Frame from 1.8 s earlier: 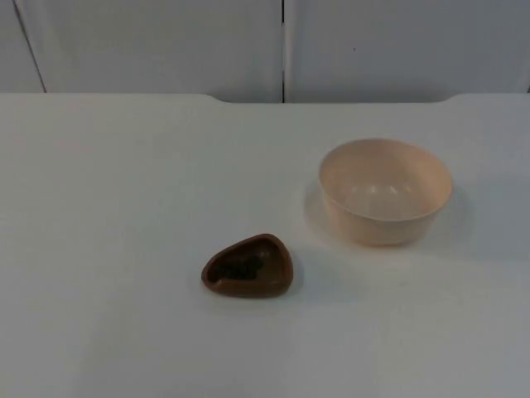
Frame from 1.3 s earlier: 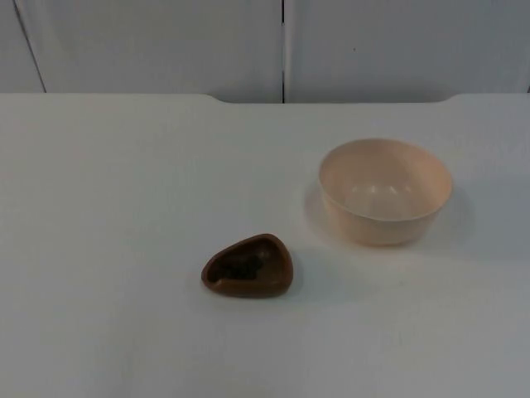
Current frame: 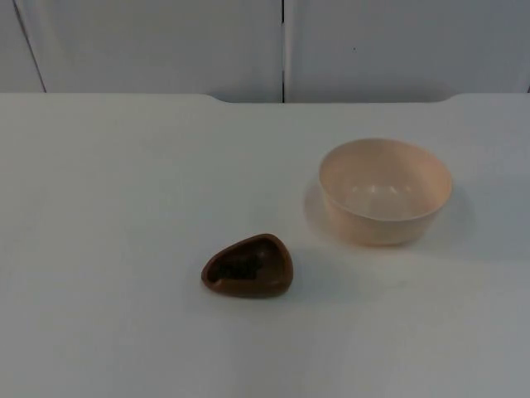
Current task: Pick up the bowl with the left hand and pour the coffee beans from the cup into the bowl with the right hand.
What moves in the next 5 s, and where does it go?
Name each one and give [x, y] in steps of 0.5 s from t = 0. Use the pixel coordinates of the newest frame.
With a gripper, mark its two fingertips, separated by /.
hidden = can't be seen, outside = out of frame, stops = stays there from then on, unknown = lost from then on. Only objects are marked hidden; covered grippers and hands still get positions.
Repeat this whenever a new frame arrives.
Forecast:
robot's left gripper: outside outside outside outside outside [263, 60]/[352, 50] [270, 137]/[349, 131] [281, 135]/[358, 127] [279, 176]/[350, 171] [279, 178]/[348, 176] [282, 184]/[347, 182]

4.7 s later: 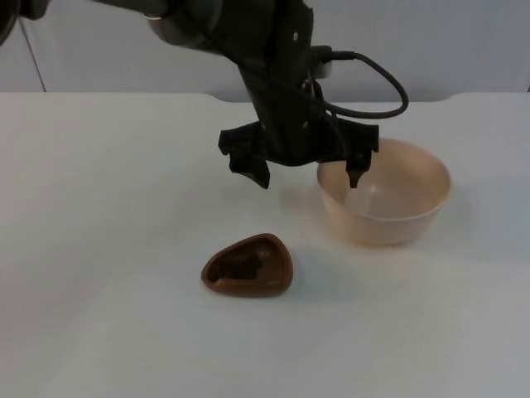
peach plastic bowl: [385, 192] [385, 192] [374, 190] [373, 139] [364, 117] [334, 158] [219, 163] [119, 199] [124, 256] [161, 294] [183, 301]
robot's left gripper: [280, 184]/[348, 183] [290, 185]/[337, 184] [313, 184]/[315, 184] [314, 127]/[315, 127] [298, 106]/[299, 106] [266, 145]/[267, 145] [148, 156]/[149, 156] [26, 188]/[27, 188] [36, 213]/[37, 213] [76, 245]/[77, 245] [113, 264]/[115, 264]

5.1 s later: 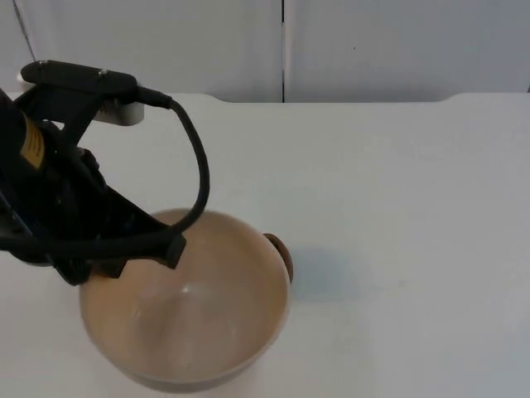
peach plastic bowl: [185, 300] [189, 298] [191, 297] [193, 294] [194, 294] stops
robot's left gripper: [114, 264]/[116, 264] [119, 265]/[120, 265] [120, 264]/[122, 264] [123, 261]/[124, 261] stops
robot's right gripper: outside outside outside [522, 70]/outside [343, 143]/[416, 129] [273, 186]/[346, 170] [268, 217]/[336, 204] [267, 209]/[336, 196] [268, 248]/[331, 233] [269, 263]/[328, 247] [272, 271]/[327, 255]

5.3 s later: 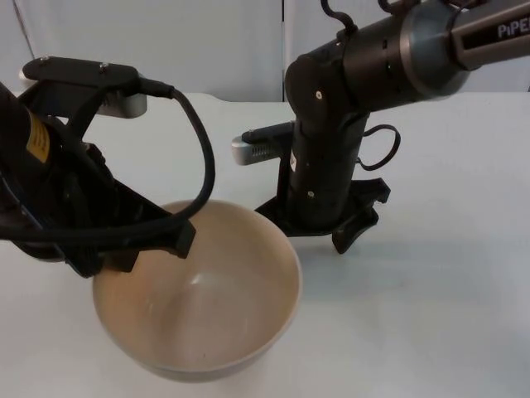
peach plastic bowl: [197, 290] [198, 289] [198, 289] [198, 289] [198, 289] [199, 288] [209, 281] [229, 277] [245, 292] stops
brown wooden cup: hidden hidden [270, 259] [266, 248] [265, 227] [298, 159] [363, 69] [400, 33] [424, 14] [408, 35] [382, 65]
dark coffee beans: hidden hidden hidden hidden hidden [285, 164] [347, 75] [381, 39] [402, 20] [385, 45] [360, 80]
robot's left gripper: [126, 259]/[127, 259] [127, 258]/[128, 258] [127, 258]/[128, 258] [127, 258]/[128, 258] [127, 258]/[128, 258] [128, 256]/[130, 257] [137, 258]/[138, 258] [154, 244]/[155, 244] [176, 271]/[177, 271] stops
robot's right gripper: [273, 270]/[326, 254] [278, 268]/[321, 255] [288, 260]/[303, 256] [290, 257]/[298, 254] [285, 226]/[293, 224] [324, 160]/[333, 158] [395, 58]/[404, 56] [430, 17]/[439, 14] outside [401, 1]/outside outside

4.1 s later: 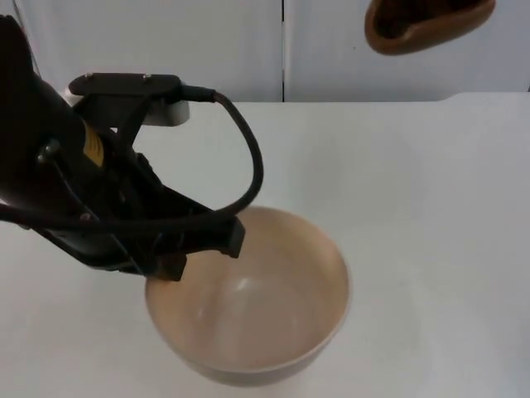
brown wooden cup: [429, 10] [403, 41] [377, 71] [355, 79] [330, 57] [314, 33] [296, 25] [277, 21] [270, 16] [271, 12] [272, 8]
dark coffee beans: [406, 17] [380, 52] [355, 87] [333, 100] [308, 87] [290, 71] [275, 69] [260, 69] [258, 66] [261, 62] [263, 56]
robot's right gripper: outside outside [372, 7]/outside [378, 53]/[386, 43] [350, 15]/[359, 2] outside outside outside outside outside outside

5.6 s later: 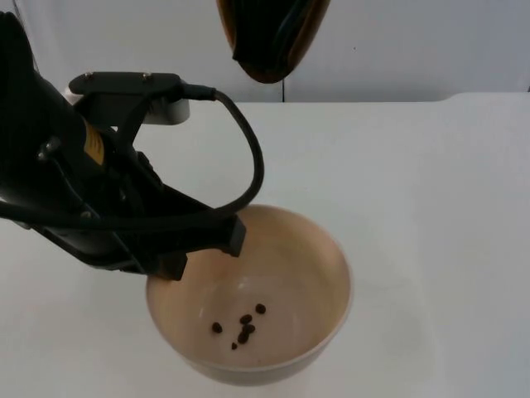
peach plastic bowl: [249, 294] [249, 294] [249, 294] [249, 294] [249, 294] [249, 294] [249, 294] [245, 296] [242, 299] [198, 271] [141, 233]
brown wooden cup: [272, 3] [260, 1] [261, 0] [260, 0] [279, 3] [304, 6] [330, 10] [349, 21] [368, 31] [365, 28] [351, 18]
dark coffee beans: [267, 47] [258, 38] [260, 74] [258, 296] [257, 340] [255, 341] [254, 342] [250, 344] [245, 346] [206, 315] [157, 273]
robot's left gripper: [176, 270]/[177, 270] [176, 270]/[177, 270] [176, 270]/[177, 270] [176, 270]/[177, 270] [176, 270]/[177, 270] [176, 270]/[177, 270] [176, 270]/[177, 270] [176, 270]/[177, 270] [172, 270]/[173, 270] [127, 248]/[128, 248] [65, 226]/[66, 226]
robot's right gripper: outside outside outside outside outside outside outside [400, 8]/outside [409, 34]/[418, 29] [395, 15]/[405, 11] [390, 47]/[399, 45]

